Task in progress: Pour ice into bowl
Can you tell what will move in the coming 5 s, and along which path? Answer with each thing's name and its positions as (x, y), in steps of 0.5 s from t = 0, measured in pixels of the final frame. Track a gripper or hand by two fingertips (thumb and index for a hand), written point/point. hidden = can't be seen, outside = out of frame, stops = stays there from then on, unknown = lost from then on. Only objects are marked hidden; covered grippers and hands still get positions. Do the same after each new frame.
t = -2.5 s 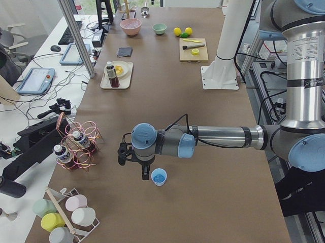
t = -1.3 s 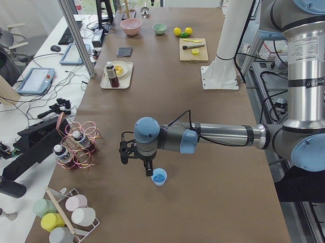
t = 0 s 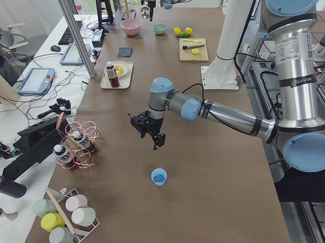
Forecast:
green bowl: (159, 29) (159, 29) (160, 29) (160, 29) (160, 29) (156, 27) (150, 26) (144, 30) (141, 38) (146, 53) (151, 69)
robot's left gripper: (154, 150)/(143, 138) (162, 153)/(148, 146) (167, 158)/(152, 154) (167, 159)/(153, 157) (167, 165)/(153, 164) (169, 169)/(155, 170) (167, 166)/(153, 167) (167, 166)/(153, 167) (169, 171)/(154, 172) (169, 175)/(154, 176) (168, 182)/(153, 184)
robot's right gripper: (151, 23)/(152, 19) (155, 27)/(154, 23) (160, 28)/(159, 24) (161, 28)/(160, 25) (160, 27)/(160, 27) (157, 26)/(157, 26) (150, 23)/(150, 23) (146, 25)/(146, 25) (140, 35)/(140, 35) (139, 50)/(139, 50) (146, 64)/(146, 63)

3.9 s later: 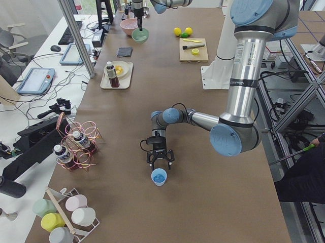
light blue cup: (159, 177) (159, 177) (160, 178) (160, 178) (155, 172) (151, 166) (147, 156) (144, 139) (142, 123) (144, 106) (148, 89)
green bowl: (140, 35) (145, 50) (149, 65) (154, 80) (156, 86) (158, 92) (159, 96) stops
ice cubes: (159, 178) (159, 179) (160, 180) (160, 180) (155, 174) (151, 168) (147, 158) (144, 141) (142, 124) (144, 107) (148, 91)
robot's left gripper: (169, 170)/(154, 171) (169, 173)/(154, 175) (168, 181)/(153, 182) (168, 185)/(154, 186) (166, 184)/(155, 185) (160, 176)/(149, 176) (154, 163)/(143, 162) (147, 148)/(137, 146) (146, 132)/(136, 130) (150, 110)/(141, 107) (155, 95)/(146, 92)
robot's right gripper: (141, 32)/(141, 32) (139, 47)/(139, 47) (143, 60)/(143, 60) (154, 76)/(154, 76) (158, 88)/(158, 88) (159, 91)/(159, 91) (156, 90)/(156, 89) (149, 84)/(149, 79) (130, 60)/(131, 54) (125, 35)/(124, 30) (132, 16)/(132, 13)

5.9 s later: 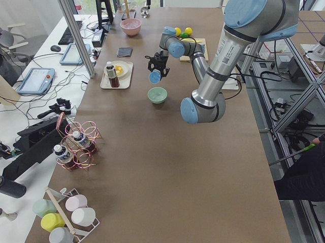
light blue cup: (155, 76) (154, 78) (153, 79) (153, 80) (153, 80) (153, 82) (153, 84) (154, 86) (149, 99) (143, 115) (139, 135)
ice cubes: (155, 78) (154, 80) (153, 81) (153, 83) (153, 83) (154, 87) (156, 91) (157, 95) stops
robot's left gripper: (160, 81)/(152, 77) (162, 85)/(154, 82) (161, 81)/(152, 78) (157, 80)/(148, 78) (156, 79)/(147, 77) (155, 78)/(147, 76) (157, 79)/(149, 78) (157, 84)/(149, 83) (155, 97)/(145, 95) (148, 117)/(137, 115) (147, 142)/(135, 142)
robot's right gripper: (149, 11)/(148, 7) (153, 10)/(152, 5) (154, 9)/(154, 5) (154, 9)/(154, 5) (154, 9)/(154, 4) (153, 8)/(153, 4) (153, 8)/(153, 4) (152, 8)/(152, 3) (151, 9)/(151, 5) (149, 11)/(150, 7) (145, 16)/(147, 11)

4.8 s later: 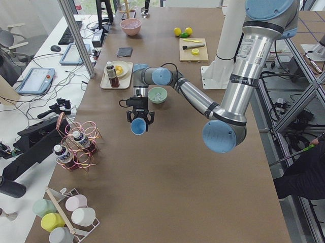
light blue cup: (139, 126) (141, 152) (146, 160) (151, 165) (154, 166) (155, 166) (155, 166) (156, 166) (157, 166) (159, 165) (160, 164)
green bowl: (157, 95) (157, 95) (157, 95) (157, 95) (157, 95) (157, 95) (157, 95) (158, 96) (155, 88) (149, 72) (144, 56)
ice cubes: (158, 96) hidden hidden (158, 96) (158, 96) (159, 96) (159, 97) (159, 98) (156, 90) (150, 74) (145, 58)
person's hand: (313, 141)/(312, 143) (313, 141)/(312, 143) (313, 141)/(312, 143) (313, 141)/(311, 143) (313, 141)/(312, 143) (316, 139)/(315, 141) (318, 137)/(317, 139) outside outside outside outside
robot's left gripper: (147, 133)/(135, 132) (150, 161)/(137, 161) (155, 171)/(143, 172) (160, 174)/(149, 175) (162, 173)/(151, 174) (163, 173)/(152, 174) (163, 173)/(152, 174) (163, 172)/(151, 173) (164, 170)/(149, 171) (161, 165)/(147, 165) (163, 158)/(148, 159)
robot's right gripper: (147, 14)/(148, 10) (141, 22)/(144, 16) (141, 40)/(144, 34) (148, 59)/(151, 53) (154, 76)/(156, 68) (158, 87)/(159, 79) (159, 94)/(160, 86) (159, 94)/(159, 90) (157, 91)/(157, 90) (151, 78)/(151, 77) (142, 53)/(142, 53)

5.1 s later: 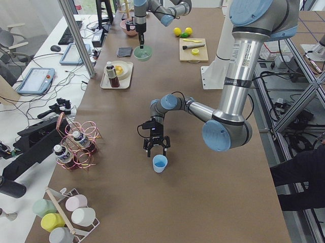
green bowl: (143, 53) (147, 40) (152, 26) (155, 17) (156, 19) (157, 20) (158, 22) stops
ice cubes: (144, 55) (148, 41) (152, 27) (156, 18) (157, 20) (158, 22) stops
robot's left gripper: (164, 156)/(150, 157) (170, 136)/(156, 137) (154, 118)/(143, 119) (132, 122)/(123, 117) (127, 134)/(121, 123) (127, 153)/(125, 136) (127, 171)/(129, 153) (130, 179)/(133, 160) (132, 180)/(135, 161) (134, 183)/(137, 163) (130, 182)/(131, 162)
robot's right gripper: (142, 49)/(142, 49) (142, 30)/(142, 30) (148, 17)/(148, 16) (156, 16)/(156, 16) (157, 18)/(157, 18) (156, 19)/(156, 19) (157, 20)/(157, 20) (157, 21)/(157, 20) (157, 21)/(157, 19) (155, 16)/(154, 12) (154, 7)/(154, 2)

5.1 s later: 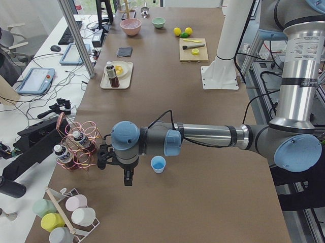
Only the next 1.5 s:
person's hand: outside outside (321, 182)/(323, 188) (321, 211)/(323, 219)

